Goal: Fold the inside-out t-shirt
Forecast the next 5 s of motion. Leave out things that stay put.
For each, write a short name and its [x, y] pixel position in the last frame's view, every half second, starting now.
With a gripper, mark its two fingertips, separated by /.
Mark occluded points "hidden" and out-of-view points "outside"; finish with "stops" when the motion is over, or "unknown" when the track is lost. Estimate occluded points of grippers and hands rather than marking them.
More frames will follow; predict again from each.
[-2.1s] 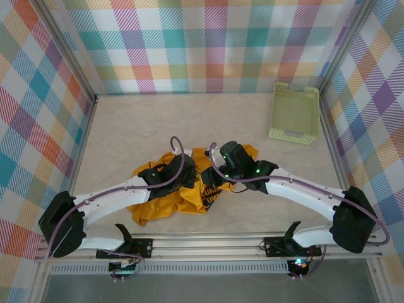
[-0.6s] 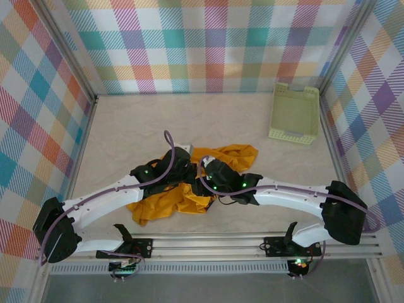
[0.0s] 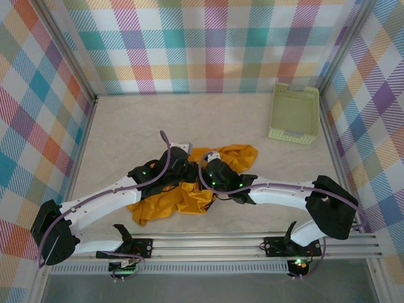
robot's left gripper: [196, 167]/[197, 167] [183, 165]/[184, 165] [183, 176]/[194, 177] [194, 173]/[203, 174] [200, 173]/[201, 173] [197, 173]/[197, 173] [199, 166]/[199, 166] [201, 164]/[201, 164] [202, 166]/[202, 166] [191, 157]/[191, 157] [192, 165]/[200, 167]
robot's right gripper: [198, 174]/[199, 174] [199, 180]/[200, 180] [205, 176]/[205, 176] [206, 180]/[206, 180] [207, 180]/[207, 180] [215, 177]/[216, 176] [213, 184]/[219, 180] [198, 186]/[204, 183] [201, 172]/[208, 170] [207, 174]/[207, 174] [211, 178]/[211, 178]

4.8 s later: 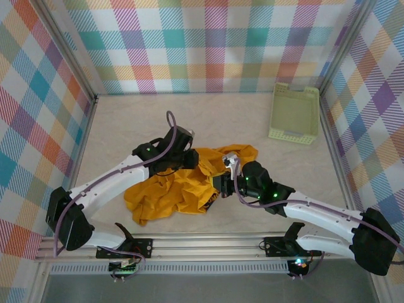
robot's left gripper: [192, 159]/[196, 159] [188, 174]/[199, 179] [198, 171]/[210, 177] [205, 166]/[205, 167] [203, 165]/[212, 168] [212, 173]/[215, 174] [209, 166]/[210, 166] [211, 171]/[211, 172] [212, 176]/[218, 177] [207, 171]/[215, 173] [216, 177]/[222, 178]
robot's right gripper: [210, 178]/[210, 178] [211, 178]/[211, 178] [211, 180]/[212, 180] [218, 176]/[218, 176] [217, 176]/[217, 176] [216, 182]/[217, 182] [220, 178]/[221, 177] [220, 176]/[228, 174] [224, 169]/[225, 169] [222, 178]/[222, 178] [225, 181]/[226, 181]

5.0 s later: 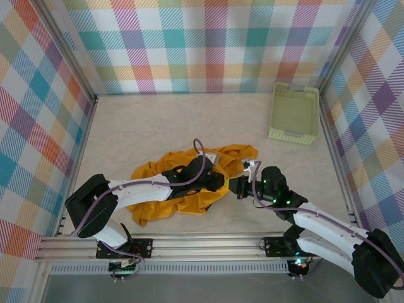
robot's left gripper: [216, 177]/[222, 178] [215, 173]/[216, 173] [217, 164]/[217, 164] [220, 156]/[220, 157] [217, 159]/[218, 159] [231, 155]/[234, 155] [205, 156]/[220, 158] [197, 170]/[210, 170] [210, 172]/[218, 172] [210, 169]/[211, 169] [209, 176]/[213, 175]
robot's right gripper: [225, 181]/[226, 181] [232, 179]/[232, 179] [230, 170]/[235, 169] [217, 184]/[228, 180] [232, 174]/[233, 174] [234, 170]/[245, 171] [220, 171]/[227, 170] [217, 166]/[222, 165] [225, 170]/[232, 169] [222, 170]/[227, 170] [216, 166]/[223, 164]

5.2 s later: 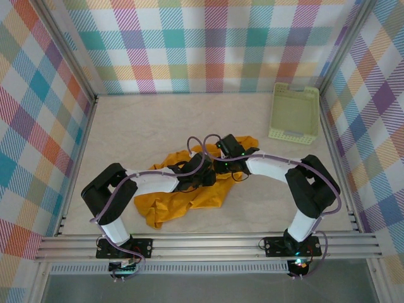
robot's left gripper: [208, 177]/[213, 177] [206, 180]/[214, 180] [204, 183]/[212, 183] [199, 184]/[208, 184] [198, 185]/[207, 185] [198, 184]/[207, 184] [195, 183]/[204, 182] stops
robot's right gripper: [216, 167]/[222, 166] [208, 159]/[211, 158] [209, 161]/[213, 160] [212, 166]/[216, 165] [213, 166]/[219, 164] [215, 166]/[217, 165] [218, 163]/[218, 163] [217, 166]/[221, 164] [216, 170]/[221, 168] [218, 168]/[218, 168] [220, 163]/[221, 163]

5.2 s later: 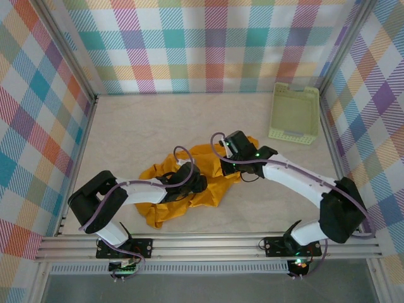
orange t-shirt: [193, 179] [193, 178] [193, 177] [194, 177] [195, 176] [198, 174] [204, 140] [205, 139] [195, 121] [196, 95] [200, 124]
robot's left gripper: [194, 182]/[203, 181] [193, 181]/[202, 180] [190, 181]/[200, 181] [157, 188]/[173, 185] [143, 210]/[158, 204] [150, 203]/[152, 203] [130, 126]/[130, 125] [123, 126]/[123, 126] [124, 110]/[125, 110] [92, 37]/[92, 37] [153, 162]/[153, 162]
robot's right gripper: [224, 164]/[224, 164] [236, 164]/[236, 164] [235, 158]/[236, 157] [249, 149]/[249, 149] [248, 148]/[249, 148] [254, 147]/[255, 147] [282, 103]/[283, 103] [289, 109]/[290, 109] [258, 88]/[258, 88] [277, 21]/[278, 21] [253, 149]/[253, 149]

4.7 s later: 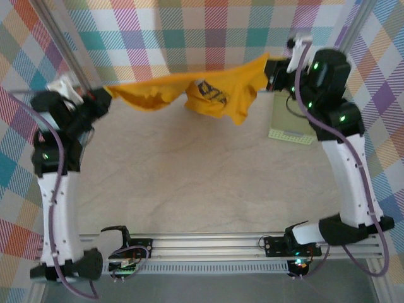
orange t-shirt: [201, 92] [199, 145] [200, 148] [202, 150] stops
robot's left gripper: [108, 90]/[108, 89] [150, 188]/[155, 184] [141, 177]/[154, 169] [159, 185]/[172, 181] [154, 187]/[166, 182] [152, 187]/[165, 182] [146, 186]/[159, 181] [144, 186]/[157, 181] [144, 192]/[154, 187] [152, 206]/[159, 202] [136, 168]/[136, 167]
robot's right gripper: [267, 59]/[268, 59] [256, 179]/[256, 179] [251, 178]/[256, 180] [267, 173]/[275, 177] [274, 177]/[279, 181] [273, 180]/[277, 183] [281, 179]/[282, 179] [287, 180]/[287, 180] [289, 178]/[289, 179] [289, 178]/[289, 178] [299, 162]/[299, 162]

